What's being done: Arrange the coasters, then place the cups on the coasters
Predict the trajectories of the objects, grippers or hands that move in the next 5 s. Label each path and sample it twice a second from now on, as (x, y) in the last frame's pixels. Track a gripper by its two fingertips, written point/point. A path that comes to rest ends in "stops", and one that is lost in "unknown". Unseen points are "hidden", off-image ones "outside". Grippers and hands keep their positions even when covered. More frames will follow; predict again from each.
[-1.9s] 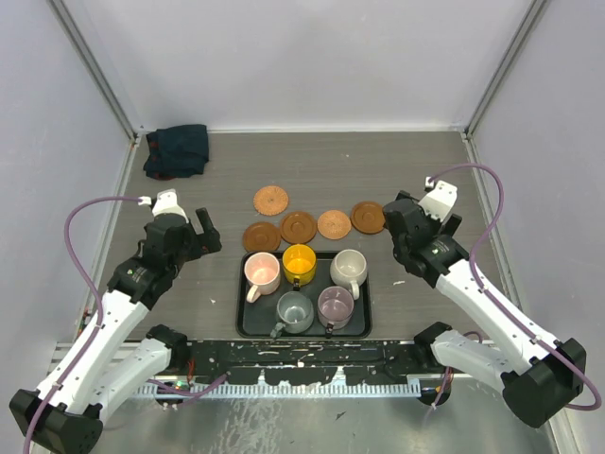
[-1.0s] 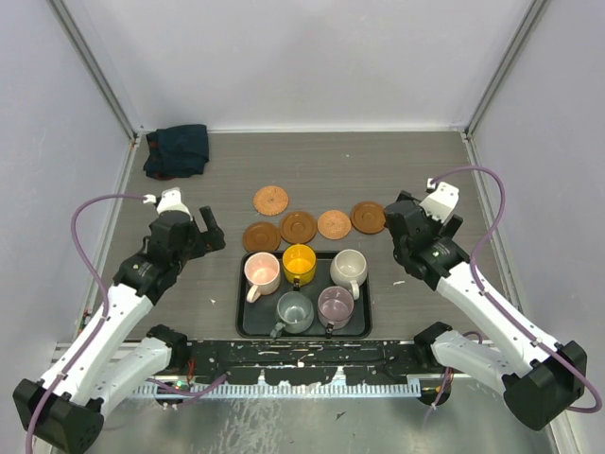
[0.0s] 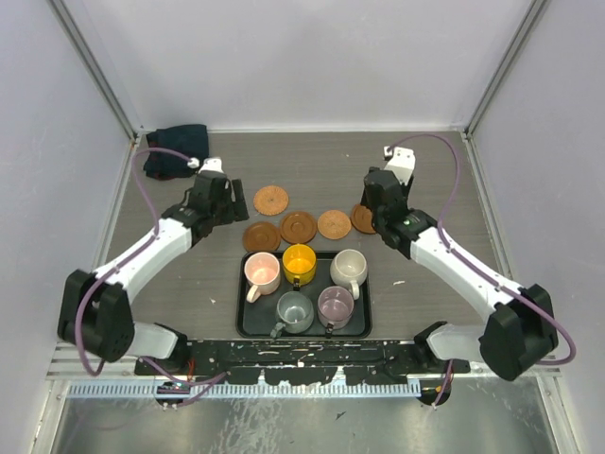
light woven coaster: (270, 200) (270, 200) (270, 200) (270, 200) (272, 199) (284, 192) (294, 193) (298, 192) (299, 192) (295, 191) (292, 191)
light woven coaster: (334, 224) (334, 224) (334, 224) (333, 223) (330, 216) (328, 198) (333, 192) stops
robot's left gripper: (217, 214)/(244, 210) (254, 193)/(255, 193) (259, 201)/(260, 201) (266, 201)/(268, 201) (270, 200)/(272, 200) (285, 192)/(288, 193) (295, 193)/(299, 193) (299, 192)/(303, 192) (297, 192)/(302, 191) (294, 191)/(298, 190) (291, 190)/(298, 189)
robot's right gripper: (373, 189)/(391, 193) (356, 192)/(356, 192) (338, 213)/(338, 213) (330, 224)/(330, 224) (324, 212)/(324, 212) (322, 195)/(322, 195) (330, 188)/(330, 188) stops

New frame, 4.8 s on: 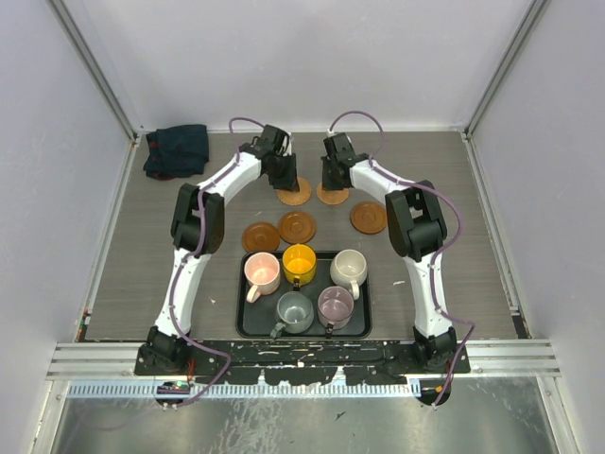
robot's left gripper: (292, 190)/(298, 189) (283, 193)/(294, 192) (281, 190)/(289, 189) (284, 192)/(292, 191) (287, 190)/(295, 189) (288, 189)/(297, 189) (289, 189)/(299, 188) (291, 188)/(301, 187) (285, 190)/(299, 189) (261, 217)/(273, 217) (259, 229)/(266, 228)
robot's right gripper: (326, 188)/(326, 188) (330, 183)/(330, 183) (338, 178)/(338, 178) (354, 200)/(354, 200) (356, 202)/(356, 202) (357, 202)/(357, 202) (357, 202)/(357, 202) (358, 202)/(358, 202) (358, 200)/(358, 200) (363, 208)/(363, 208) (369, 213)/(369, 213)

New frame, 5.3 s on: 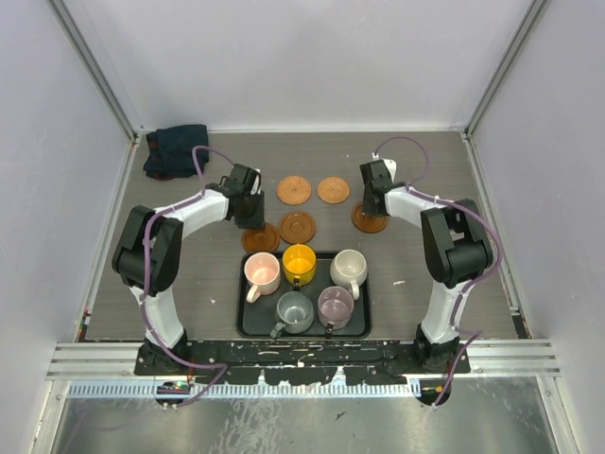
brown wooden coaster: (261, 237) (252, 216) (247, 194) (246, 192) stops
brown wooden coaster: (370, 217) (382, 199) (389, 187) (387, 187) (383, 187) stops
brown wooden coaster: (297, 227) (297, 227) (297, 227) (297, 227) (297, 227) (297, 227) (297, 227) (297, 227) (297, 227) (306, 223) (344, 216)
robot's left gripper: (255, 228)/(263, 227) (244, 207)/(251, 205) (241, 184)/(248, 182) (239, 181)/(247, 177) (239, 181)/(249, 176) (241, 183)/(252, 177) (240, 179)/(255, 169) (235, 209)/(250, 199) (234, 214)/(249, 205) stops
robot's right gripper: (372, 212)/(372, 212) (385, 195)/(385, 195) (392, 183)/(392, 183) (380, 187)/(380, 187) (376, 187)/(376, 187) (372, 181)/(372, 181) (327, 196)/(333, 195) (299, 221)/(314, 217) (299, 222)/(307, 219) (312, 219)/(315, 219) (352, 215)/(354, 215)

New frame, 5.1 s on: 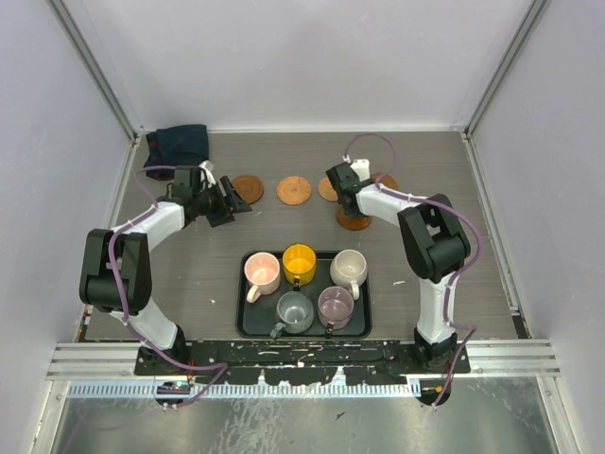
light woven coaster: (334, 187) (334, 187) (334, 187) (334, 187) (334, 187) (331, 187) (327, 187) (323, 187) (320, 186) stops
brown wooden coaster: (246, 189) (246, 189) (246, 189) (246, 189) (246, 189) (246, 189) (239, 188) (232, 187) stops
brown wooden coaster: (379, 187) (382, 184) (382, 184) (382, 184) (376, 186) (366, 188) (361, 190) (357, 191) (354, 191) stops
brown wooden coaster: (354, 215) (396, 218) (405, 205) (415, 192) (412, 183) (400, 183) (396, 186) (393, 189) (390, 193) stops
robot's left gripper: (234, 218)/(250, 208) (235, 217)/(250, 207) (236, 196)/(251, 187) (236, 185)/(252, 177) (236, 186)/(253, 178) (243, 190)/(257, 181) (238, 189)/(252, 180) (225, 187)/(239, 177) (234, 183)/(247, 173) (279, 182)/(290, 179) (279, 192)/(291, 189)
robot's right gripper: (363, 214)/(365, 214) (406, 218)/(408, 218) (431, 205)/(432, 206) (426, 185)/(427, 185) (405, 179)/(406, 179) (397, 184)/(398, 185) (391, 187)/(392, 187) (388, 190)/(388, 190) stops

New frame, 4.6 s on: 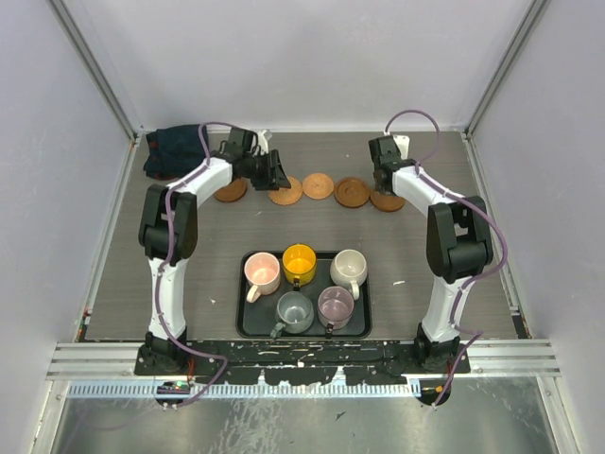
light woven coaster: (285, 190) (285, 190) (285, 190) (271, 187) stops
robot's left gripper: (279, 188)/(290, 186) (280, 191)/(292, 189) (277, 191)/(289, 189) (265, 189)/(277, 186) (264, 190)/(276, 187) (264, 190)/(278, 187) (263, 190)/(279, 186) (263, 182)/(279, 178) (259, 176)/(275, 172) (262, 214)/(279, 211) (253, 221)/(271, 218)
robot's right gripper: (391, 191)/(392, 191) (385, 193)/(386, 193) (347, 186)/(348, 186) (327, 184)/(327, 184) (316, 185)/(316, 185) (311, 187)/(312, 187) (305, 189)/(305, 189) (309, 182)/(309, 182) (334, 164)/(339, 164) (365, 206)/(371, 206) (357, 215)/(362, 216)

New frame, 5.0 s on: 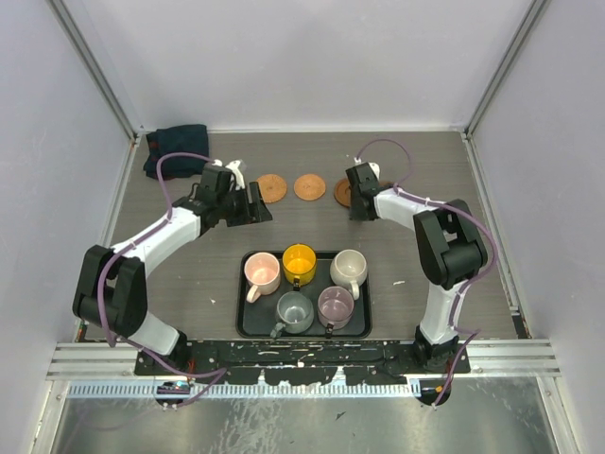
robot's right gripper: (356, 217)/(361, 217) (350, 208)/(355, 208) (349, 204)/(354, 204) (364, 212)/(369, 213) (375, 211)/(380, 212) (387, 205)/(391, 207) (387, 209)/(391, 210) (372, 209)/(377, 210) (373, 201)/(377, 202) (380, 200)/(384, 201) (388, 202)/(392, 204)

